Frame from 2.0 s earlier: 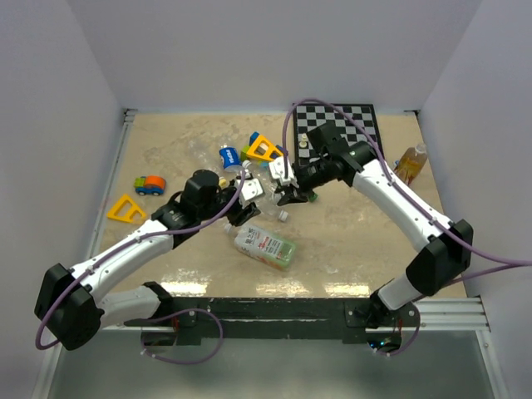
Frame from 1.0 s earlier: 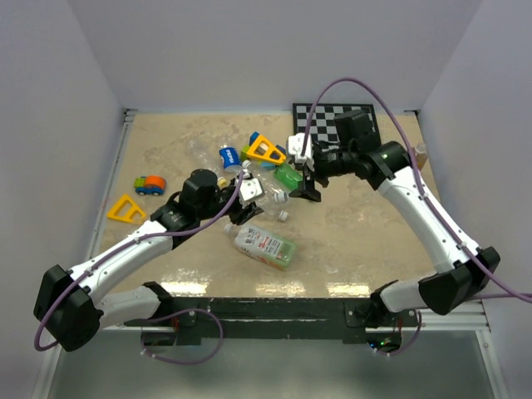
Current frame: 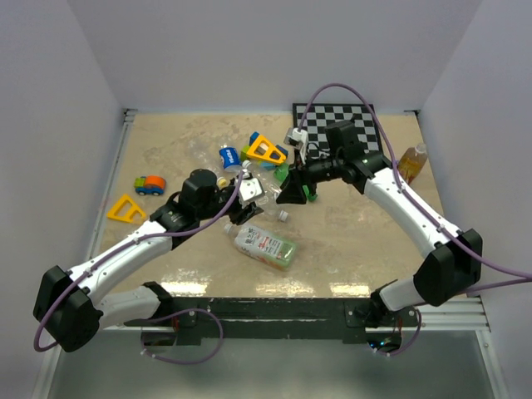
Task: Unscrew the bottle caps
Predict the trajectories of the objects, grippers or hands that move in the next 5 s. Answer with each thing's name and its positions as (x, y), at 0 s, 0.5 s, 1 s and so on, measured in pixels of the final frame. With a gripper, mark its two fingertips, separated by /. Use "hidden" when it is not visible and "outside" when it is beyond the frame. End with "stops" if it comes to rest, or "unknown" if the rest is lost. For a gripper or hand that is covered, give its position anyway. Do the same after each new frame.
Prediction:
white and blue bottle cap: (280, 197) (281, 199) (288, 197) (290, 199) (346, 193) (369, 189) (377, 186) stops
robot's right gripper: (277, 200)/(281, 188) (281, 202)/(281, 196) (292, 196)/(287, 187) (290, 197)/(285, 187) (338, 178)/(341, 170) (376, 192)/(382, 187) (368, 192)/(387, 176) (364, 184)/(383, 166) stops

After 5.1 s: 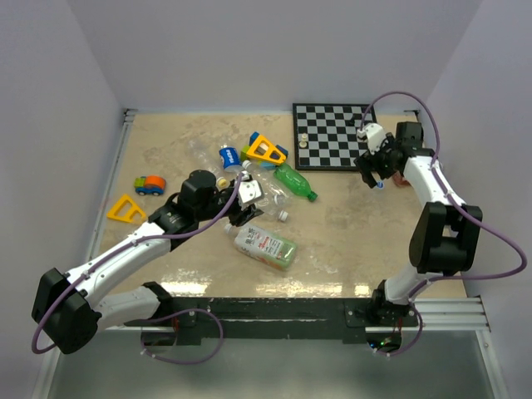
amber bottle with red label: (415, 172) (415, 172) (415, 172) (416, 174) (417, 177) (418, 183) (412, 190) (387, 202) (368, 216) stops
robot's right gripper: (366, 180)/(386, 163) (391, 144)/(418, 148) (398, 152)/(422, 166) (403, 149)/(423, 164) (408, 161)/(428, 176) (406, 172)/(423, 184) (406, 178)/(426, 187) (376, 191)/(393, 182) (372, 230)/(380, 207) (350, 213)/(356, 187) (349, 221)/(355, 198)

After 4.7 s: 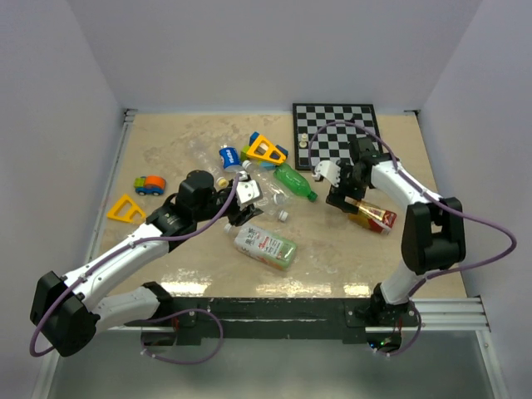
amber bottle with red label: (369, 215) (377, 206) (399, 179) (409, 162) (406, 161) (404, 159) (405, 167) stops
robot's left gripper: (258, 195)/(263, 210) (257, 195)/(263, 210) (257, 195)/(263, 210) (257, 195)/(263, 210) (257, 195)/(263, 209) (257, 195)/(263, 209) (257, 195)/(263, 209) (257, 195)/(263, 209) (257, 195)/(263, 209) (259, 197)/(264, 211) (274, 201)/(278, 216)
robot's right gripper: (346, 211)/(351, 186) (354, 219)/(358, 206) (373, 181)/(379, 173) (381, 149)/(391, 142) (398, 141)/(409, 137) (398, 146)/(408, 142) (397, 151)/(414, 147) (398, 152)/(419, 147) (410, 141)/(437, 129) (390, 160)/(408, 135) (309, 208)/(302, 177)

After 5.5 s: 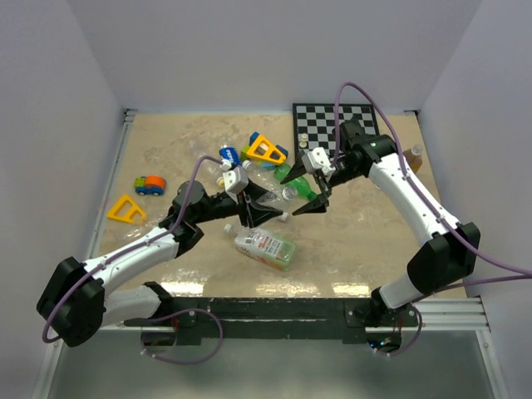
clear unlabelled bottle: (262, 200) (265, 199) (267, 198) (272, 194) (310, 174) (373, 173) (402, 182) (409, 191) (416, 214) (415, 238) (403, 251)
robot's left gripper: (278, 197)/(282, 210) (278, 195)/(283, 207) (279, 194)/(284, 206) (275, 189)/(284, 209) (251, 175)/(268, 203) (231, 182)/(251, 208) stops
robot's right gripper: (292, 213)/(281, 184) (289, 214)/(278, 186) (282, 201)/(277, 187) (282, 198)/(279, 184) (324, 166)/(327, 154) (382, 166)/(391, 155) (405, 179)/(414, 171) (410, 178)/(420, 170) (405, 183)/(420, 172) (405, 185)/(419, 174) (394, 215)/(410, 199)

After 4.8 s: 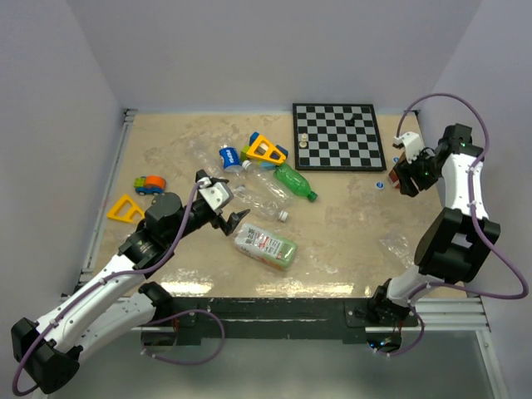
clear unlabelled bottle: (400, 250) (407, 252) (415, 254) (424, 223) (412, 218) stops
robot's left gripper: (229, 181)/(249, 209) (229, 181)/(249, 209) (229, 181)/(249, 209) (229, 181)/(249, 209) (230, 182)/(250, 209) (233, 188)/(253, 210) (224, 209)/(250, 203) (238, 239)/(264, 224) (241, 245)/(266, 229) (247, 242)/(272, 226) (242, 244)/(269, 232)
robot's right gripper: (402, 192)/(415, 181) (389, 243)/(404, 225) (393, 253)/(402, 242) (402, 216)/(412, 204) (402, 211)/(416, 193) (352, 182)/(368, 157) (337, 190)/(347, 168) (337, 193)/(346, 169) (337, 195)/(345, 171) (337, 197)/(345, 173) (336, 200)/(343, 175)

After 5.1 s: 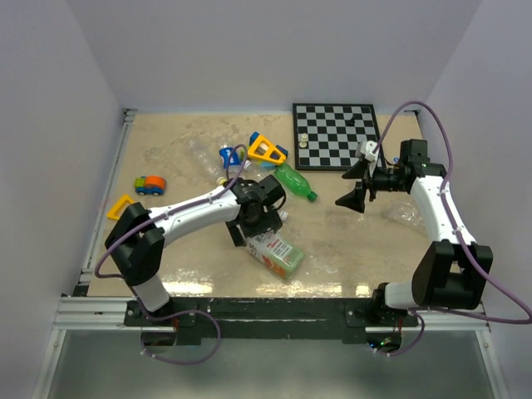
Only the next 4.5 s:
bottle with white and green label: (271, 250) (271, 253) (270, 256) (268, 260) (260, 259) (254, 252) (250, 245) (246, 239) (254, 235) (264, 225)
robot's left gripper: (246, 244)/(274, 232) (249, 248)/(277, 237) (255, 257)/(284, 247) (249, 262)/(278, 252) (245, 262)/(274, 255) (240, 244)/(267, 251) (232, 237)/(258, 249) (234, 233)/(262, 239) (239, 231)/(261, 247) (263, 210)/(272, 237)
robot's right gripper: (336, 202)/(342, 177) (336, 204)/(342, 179) (336, 207)/(340, 181) (336, 209)/(339, 184) (336, 212)/(338, 186) (336, 212)/(338, 186) (336, 212)/(338, 186) (336, 212)/(338, 186) (333, 213)/(334, 187) (310, 215)/(304, 192)

